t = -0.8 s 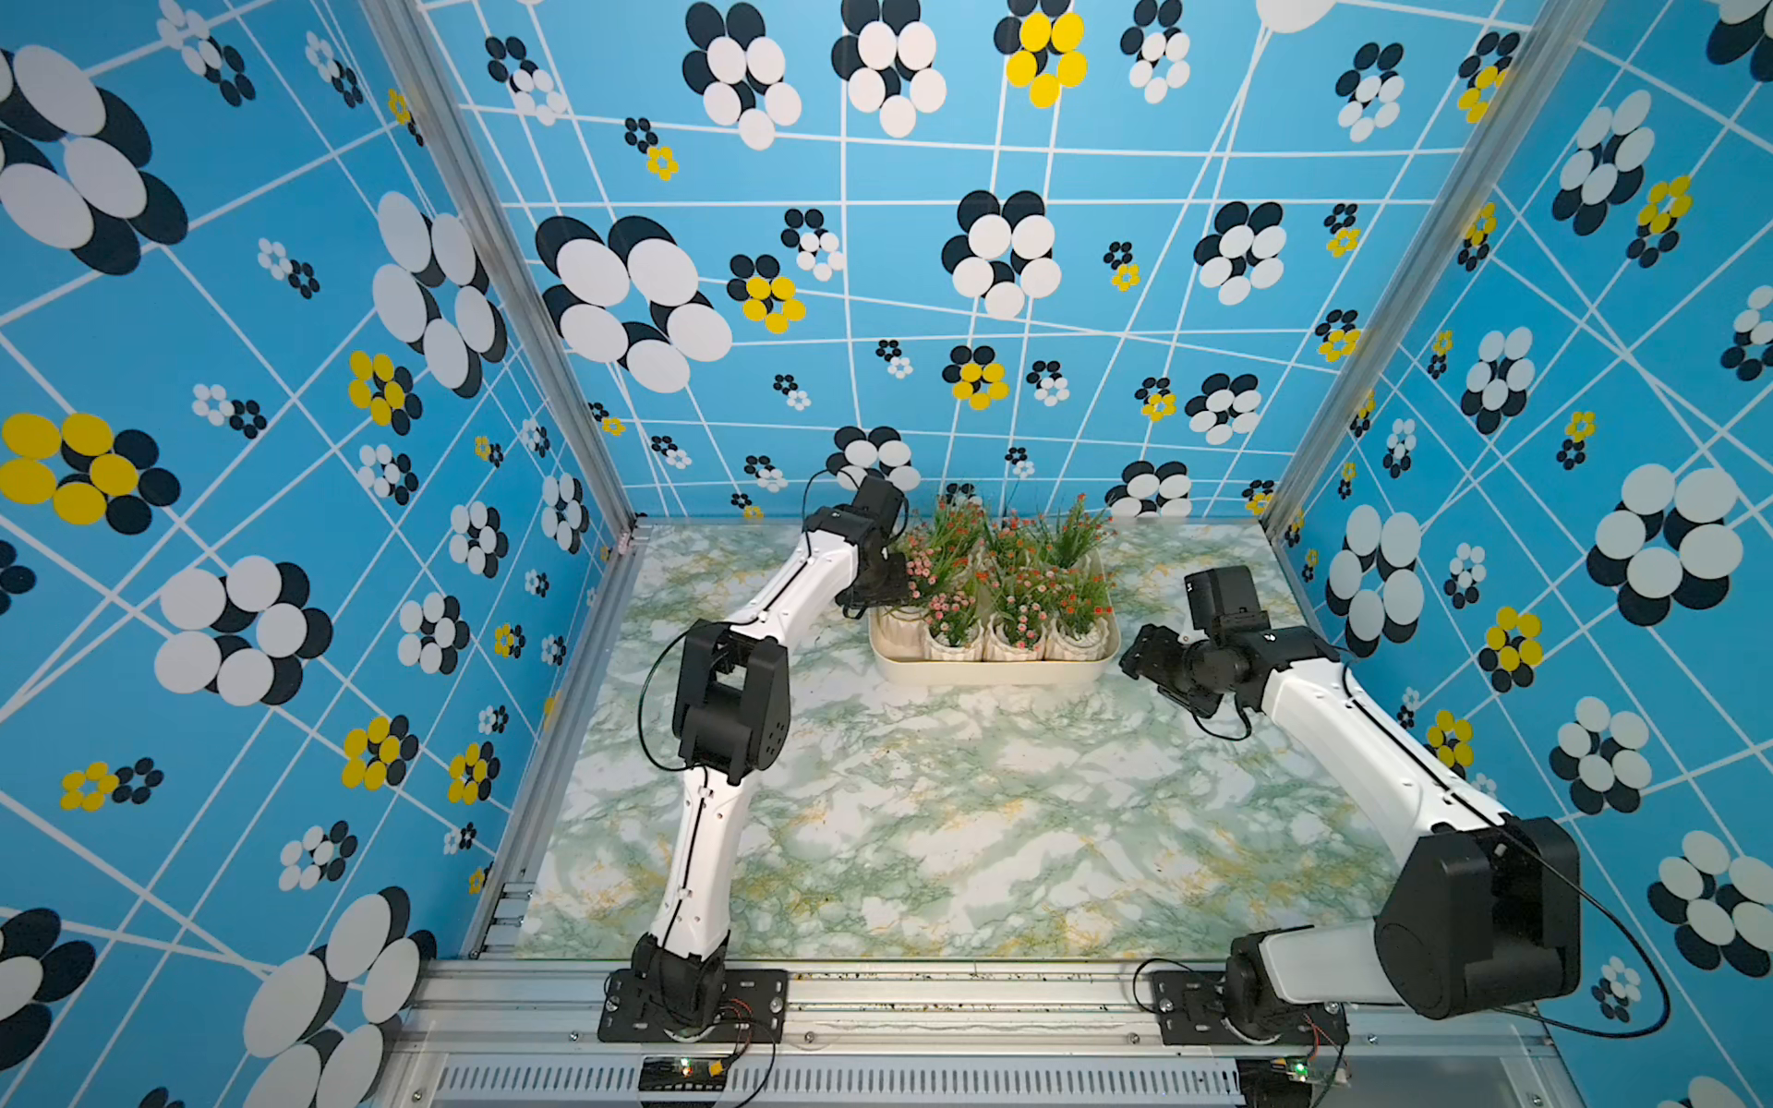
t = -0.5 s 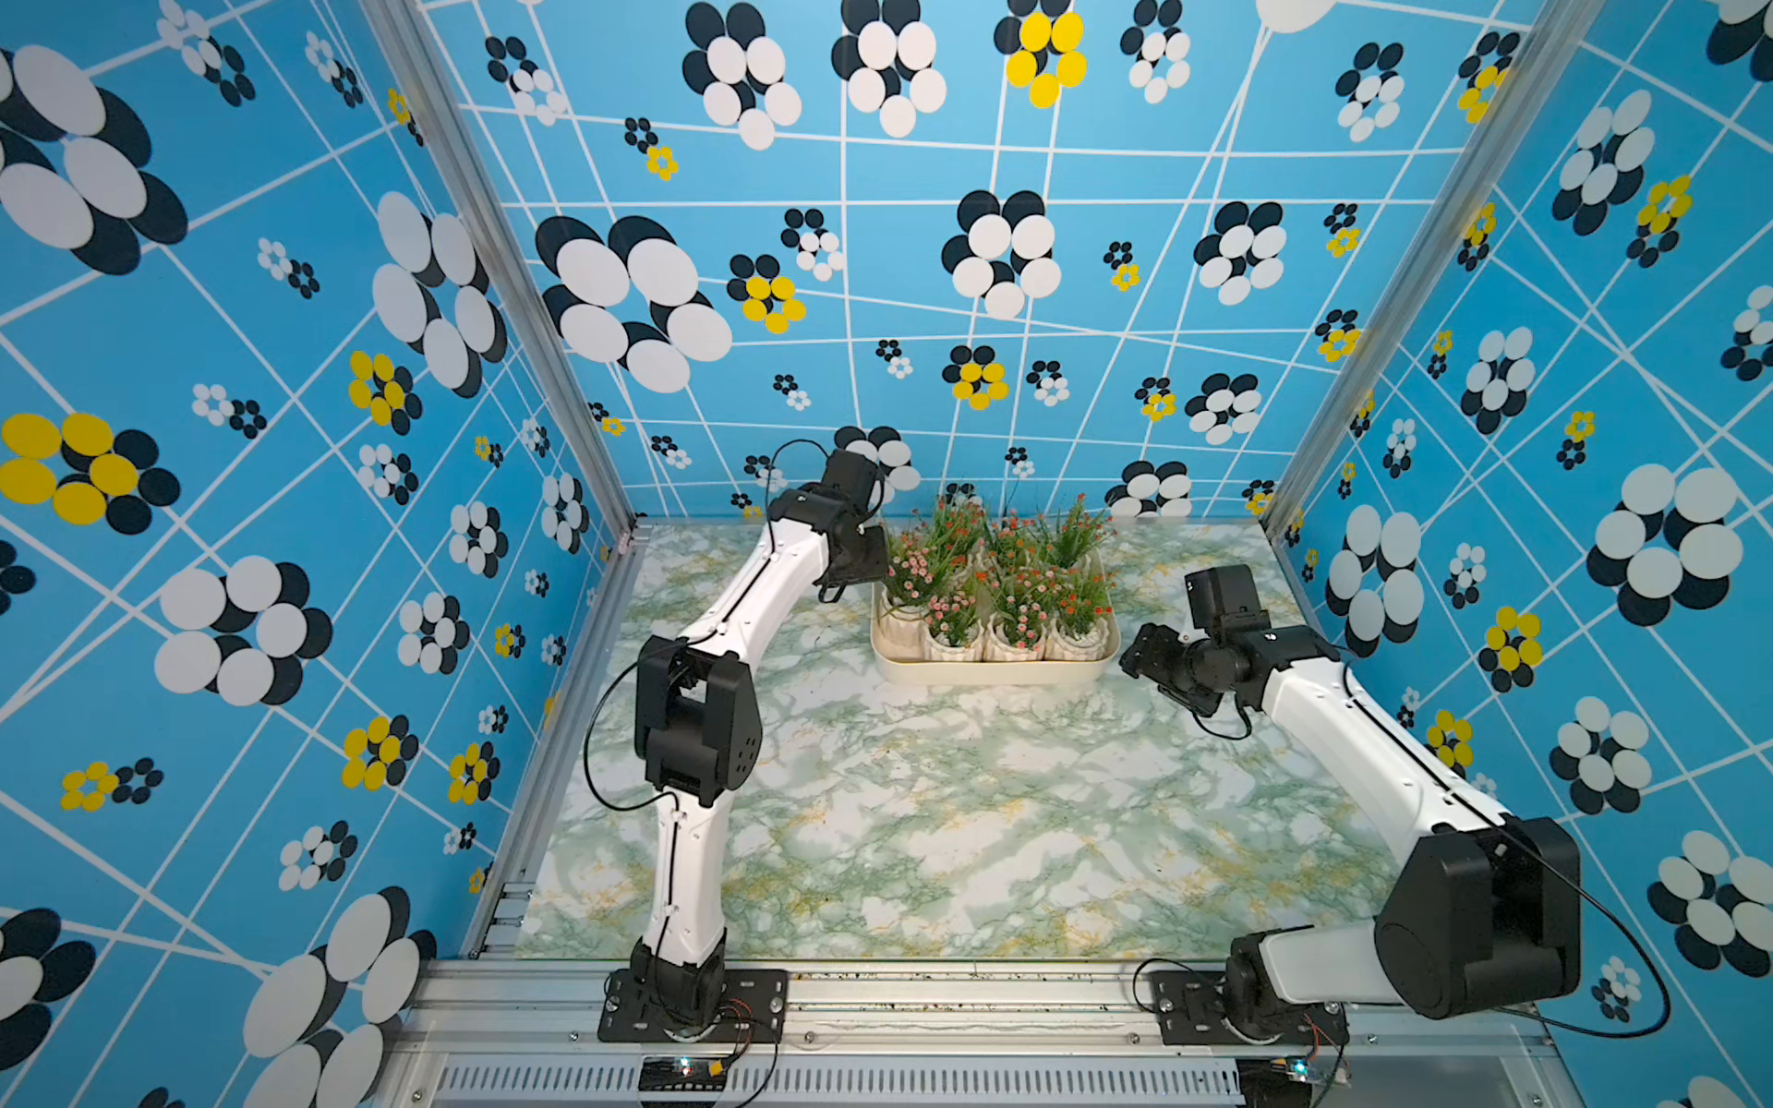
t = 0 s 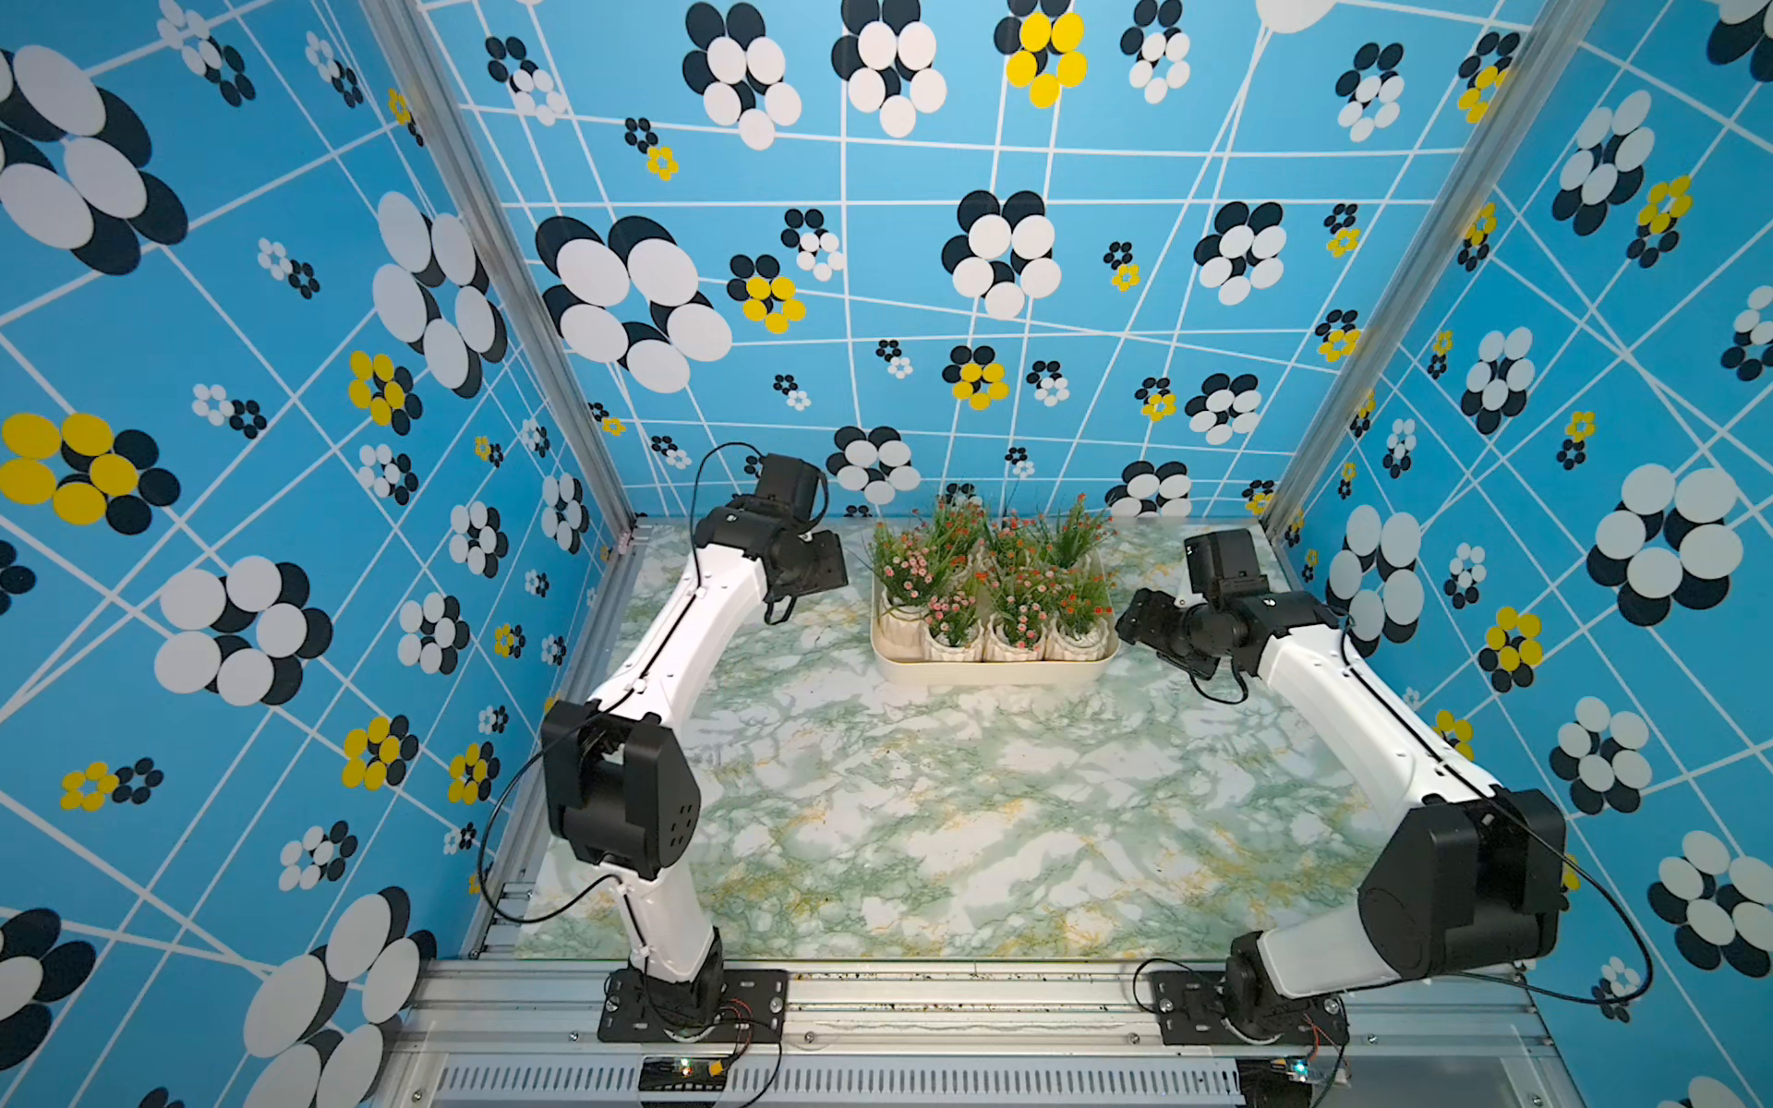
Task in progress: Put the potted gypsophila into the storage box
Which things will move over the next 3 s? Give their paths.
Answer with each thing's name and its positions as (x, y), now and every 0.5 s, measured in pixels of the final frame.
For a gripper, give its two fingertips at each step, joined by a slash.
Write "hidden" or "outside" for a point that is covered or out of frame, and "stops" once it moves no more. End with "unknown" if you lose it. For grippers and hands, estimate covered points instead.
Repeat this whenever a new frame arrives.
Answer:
robot's left gripper: (795, 581)/(838, 571) (692, 623)/(757, 590) (676, 643)/(739, 612) (672, 667)/(736, 646) (681, 662)/(745, 651) (720, 663)/(784, 665) (714, 661)/(778, 663)
robot's right gripper: (1119, 625)/(1167, 650) (1108, 598)/(1171, 626) (1149, 600)/(1218, 626) (1163, 641)/(1236, 658) (1152, 636)/(1225, 644) (1158, 674)/(1229, 683) (1156, 661)/(1225, 669)

